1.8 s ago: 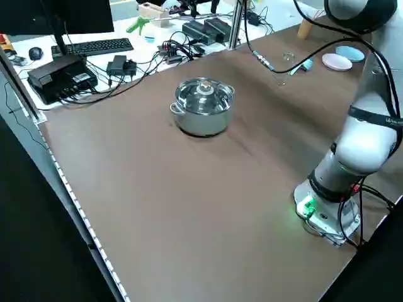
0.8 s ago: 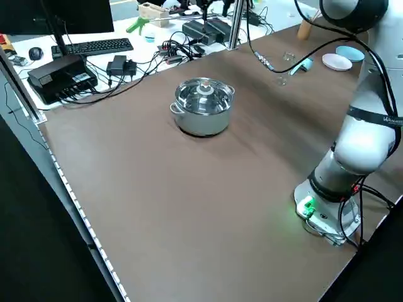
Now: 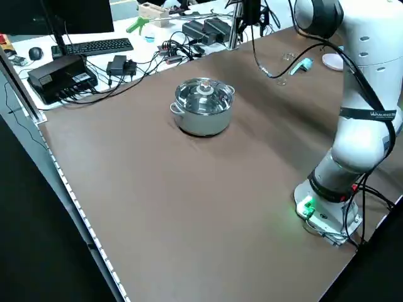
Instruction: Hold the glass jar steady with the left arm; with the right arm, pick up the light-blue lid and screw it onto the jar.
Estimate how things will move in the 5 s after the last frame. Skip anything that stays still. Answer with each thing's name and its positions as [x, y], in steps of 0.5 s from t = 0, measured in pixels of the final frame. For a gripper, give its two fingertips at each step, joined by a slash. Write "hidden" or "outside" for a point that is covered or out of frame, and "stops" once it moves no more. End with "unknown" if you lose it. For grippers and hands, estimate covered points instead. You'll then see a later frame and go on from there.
left gripper: [240, 35]/[261, 36] [247, 41]/[268, 40] [255, 47]/[275, 44] [262, 53]/[282, 48] [267, 58]/[284, 51] [272, 63]/[287, 54] [275, 67]/[286, 56] [277, 69]/[284, 56] [280, 71]/[283, 57] [282, 72]/[281, 59] [284, 73]/[280, 60]
right gripper: outside outside outside outside outside [309, 31]/[325, 42] [307, 36]/[322, 45] [303, 43]/[318, 51] [302, 49]/[316, 56] [302, 55]/[316, 61] [303, 59]/[315, 65]

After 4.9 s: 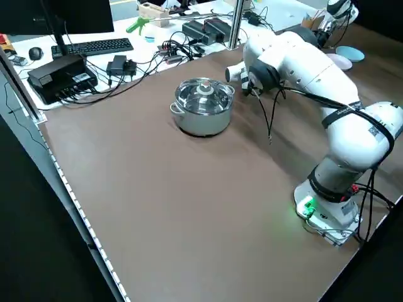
light-blue lid: hidden hidden hidden hidden hidden [317, 21] [316, 19] [312, 20] [307, 23] [301, 27] [297, 30]
right gripper: [303, 59]/[315, 65] [305, 61]/[311, 65] [303, 54]/[309, 58] [301, 47]/[308, 51] [309, 34]/[316, 37] [316, 21]/[324, 23] [317, 15]/[325, 17] [312, 16]/[322, 19] [306, 20]/[316, 23] [299, 24]/[310, 28] [294, 29]/[305, 30]

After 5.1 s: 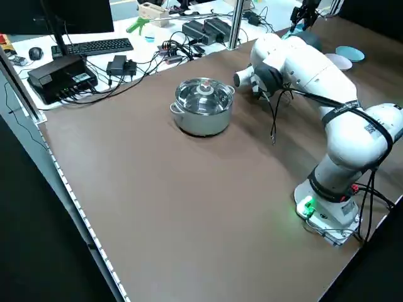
right gripper: [292, 30]/[303, 31] [292, 35]/[303, 37] [293, 38]/[302, 40] [294, 39]/[303, 41] [294, 41]/[303, 42] [294, 41]/[303, 42] [294, 41]/[302, 43] [295, 40]/[302, 42] stops

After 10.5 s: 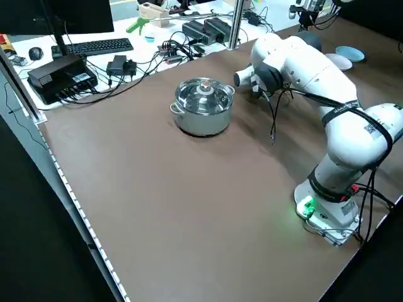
right gripper: [299, 45]/[296, 47] [299, 45]/[296, 48] [299, 46]/[296, 48] [297, 46]/[298, 49] [295, 46]/[301, 49] [292, 46]/[303, 50] [288, 46]/[305, 50] [287, 45]/[305, 50] [286, 45]/[305, 50] [285, 44]/[305, 50] [284, 42]/[303, 47]

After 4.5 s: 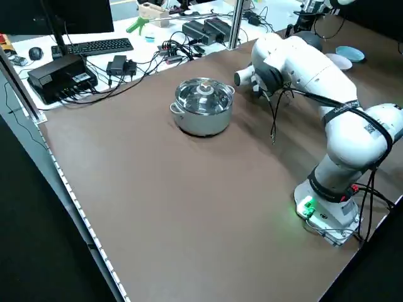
left gripper: [287, 73]/[283, 65] [287, 73]/[283, 65] [287, 73]/[283, 65] [287, 72]/[283, 64] [287, 70]/[283, 62] [286, 71]/[281, 61] [285, 72]/[280, 60] [282, 71]/[280, 58] [278, 70]/[281, 57] [274, 70]/[283, 56] [271, 69]/[285, 56]

